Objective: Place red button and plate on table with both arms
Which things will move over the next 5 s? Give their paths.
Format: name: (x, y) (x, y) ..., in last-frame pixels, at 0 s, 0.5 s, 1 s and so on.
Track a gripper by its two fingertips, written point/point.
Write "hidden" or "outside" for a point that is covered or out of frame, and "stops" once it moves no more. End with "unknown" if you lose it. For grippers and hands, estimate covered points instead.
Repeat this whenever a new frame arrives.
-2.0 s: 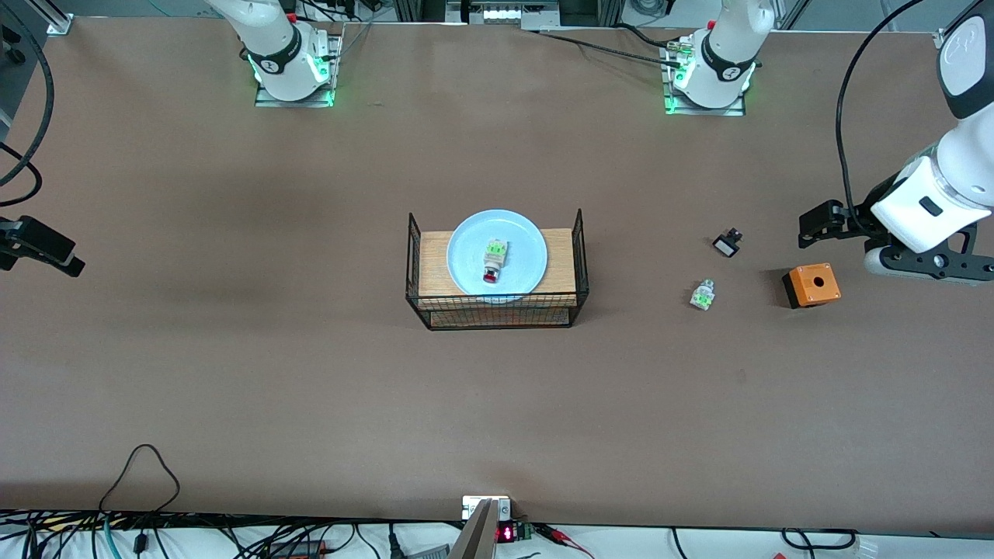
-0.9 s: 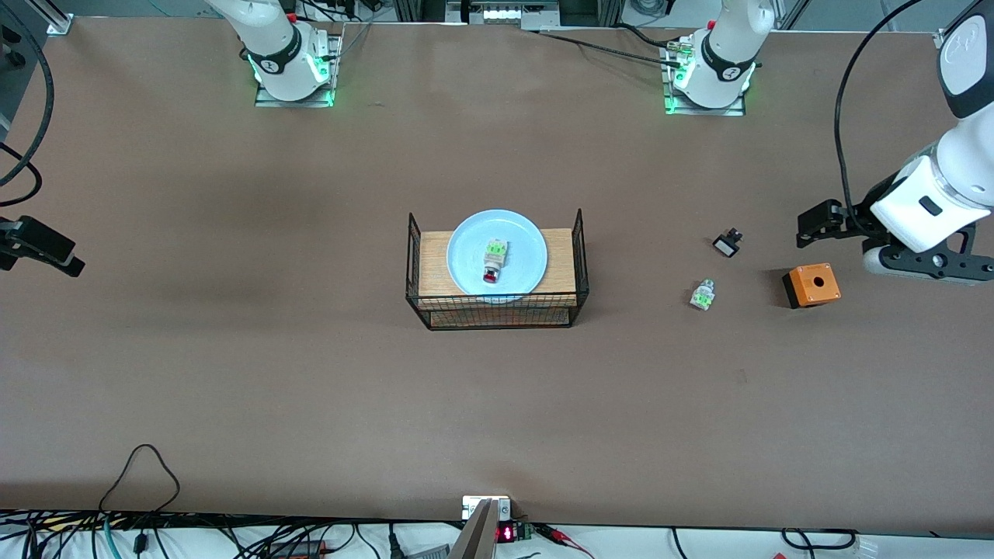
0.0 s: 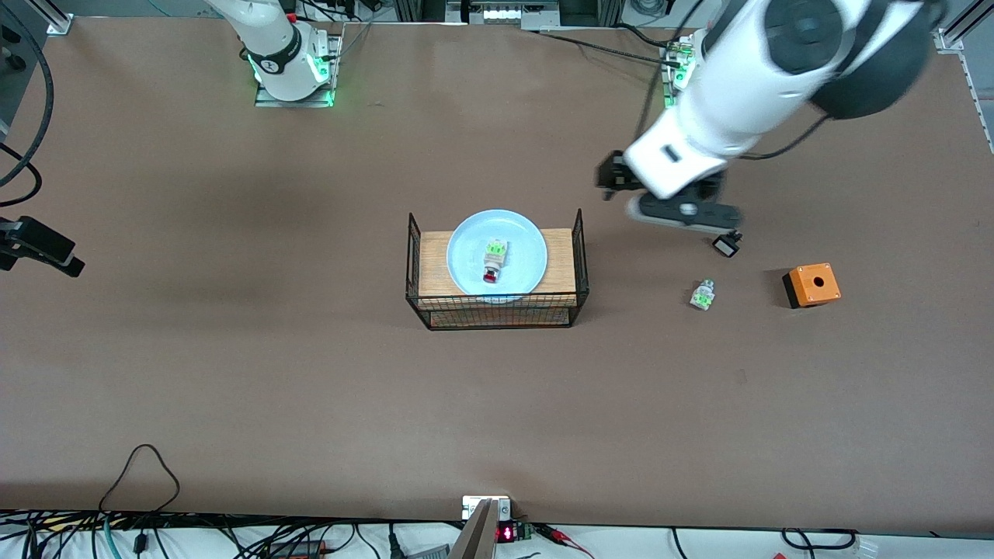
red push button: (494, 261) (494, 261) (494, 261) (494, 261) (493, 261) (494, 260) (542, 244) hidden hidden (770, 321) (761, 331)
robot's left gripper: (610, 195)/(667, 204) (510, 216)/(562, 223) (476, 235)/(524, 244) (468, 250)/(515, 258) (480, 257)/(501, 261) (481, 257)/(501, 260) (527, 236)/(550, 237) (650, 254)/(675, 258) (751, 289)/(775, 296) (764, 312)/(785, 320) (752, 326)/(771, 334)
robot's right gripper: (15, 265)/(77, 271) (15, 265)/(77, 271) (15, 265)/(77, 271) (15, 265)/(78, 271) (17, 265)/(79, 272) (34, 274)/(94, 280) (38, 268)/(98, 274) (48, 257)/(106, 264) (141, 229)/(189, 257) (233, 205)/(264, 249) (291, 200)/(319, 244)

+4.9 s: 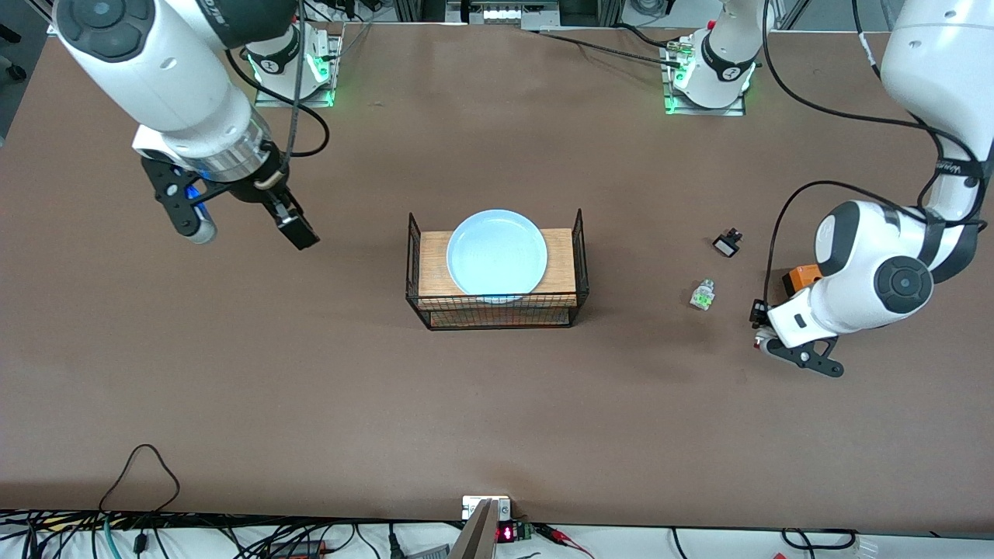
red push button: (763, 331) (755, 334) (747, 335) stops
light blue plate: (497, 256) (497, 256) (497, 256) (497, 256) (497, 256) (497, 256) (497, 256) (498, 257) (499, 255) (493, 245) (488, 222)
robot's left gripper: (756, 324)/(775, 331) (743, 331)/(761, 338) (738, 332)/(755, 338) (733, 332)/(752, 339) (734, 328)/(775, 344) (762, 307)/(810, 325) (777, 287)/(833, 300) (808, 244)/(868, 252) (831, 223)/(893, 225) (830, 206)/(892, 208) (827, 193)/(888, 196)
robot's right gripper: (282, 195)/(310, 241) (322, 202)/(353, 243) (355, 196)/(390, 233) (422, 184)/(445, 226) (460, 189)/(480, 227) (461, 204)/(481, 239) (458, 208)/(477, 242) (468, 222)/(478, 239) (481, 221)/(482, 225) (475, 202)/(477, 205) (471, 180)/(473, 184)

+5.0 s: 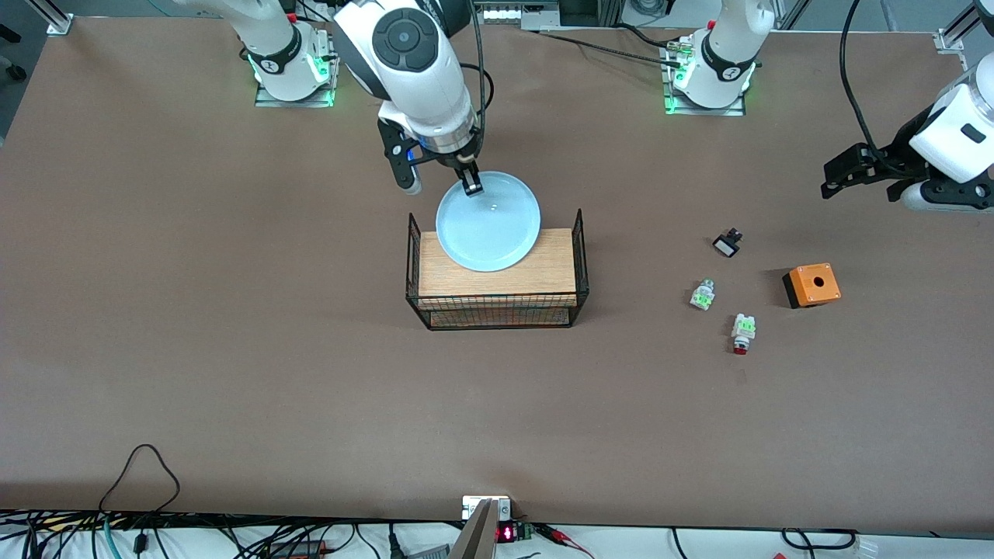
light blue plate: (488, 220) (482, 190) (403, 196) (327, 207) (260, 231) (257, 263) (260, 296) (264, 329) (272, 342) (279, 349) (285, 354)
robot's right gripper: (471, 178)/(472, 182) (462, 142)/(464, 146) (408, 122)/(410, 126) (263, 169)/(267, 172) (197, 202)/(201, 204) (179, 248)/(183, 249) (193, 296)/(197, 296) (214, 320)/(218, 321) (227, 334)/(230, 335) (239, 347)/(242, 348) (240, 352)/(249, 352)

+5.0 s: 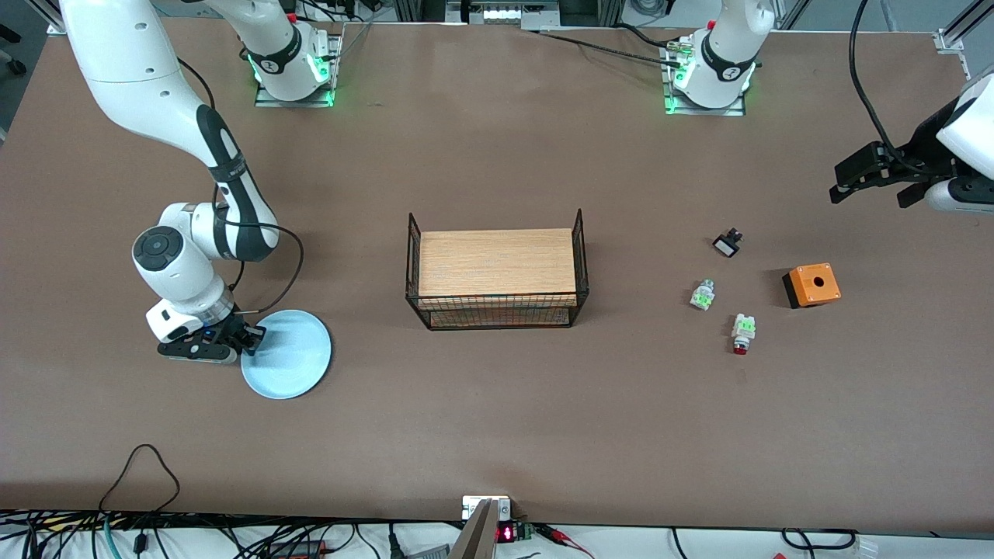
robot's right gripper: (240, 352)/(251, 353) (226, 353)/(259, 356) (212, 337)/(260, 338) (153, 311)/(211, 306) (108, 281)/(173, 279) (71, 275)/(137, 276) (61, 224)/(125, 225) (56, 224)/(128, 218) outside/(65, 216) outside/(63, 199) (38, 223)/(104, 232)

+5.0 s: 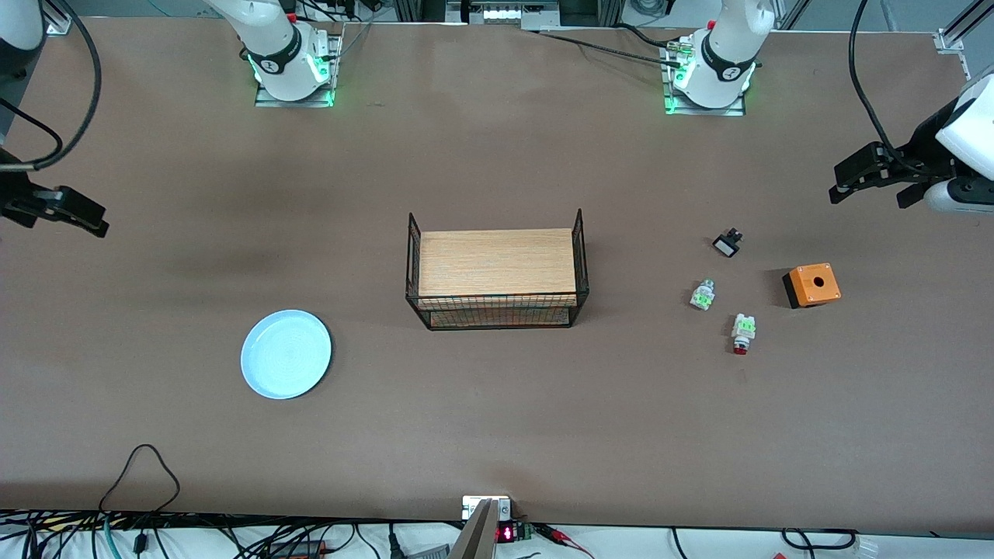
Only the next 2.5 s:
robot's right gripper: (36, 222)/(101, 231) (53, 230)/(112, 238) (57, 230)/(115, 238) (48, 231)/(112, 240) (27, 217)/(94, 227) (32, 220)/(98, 229)

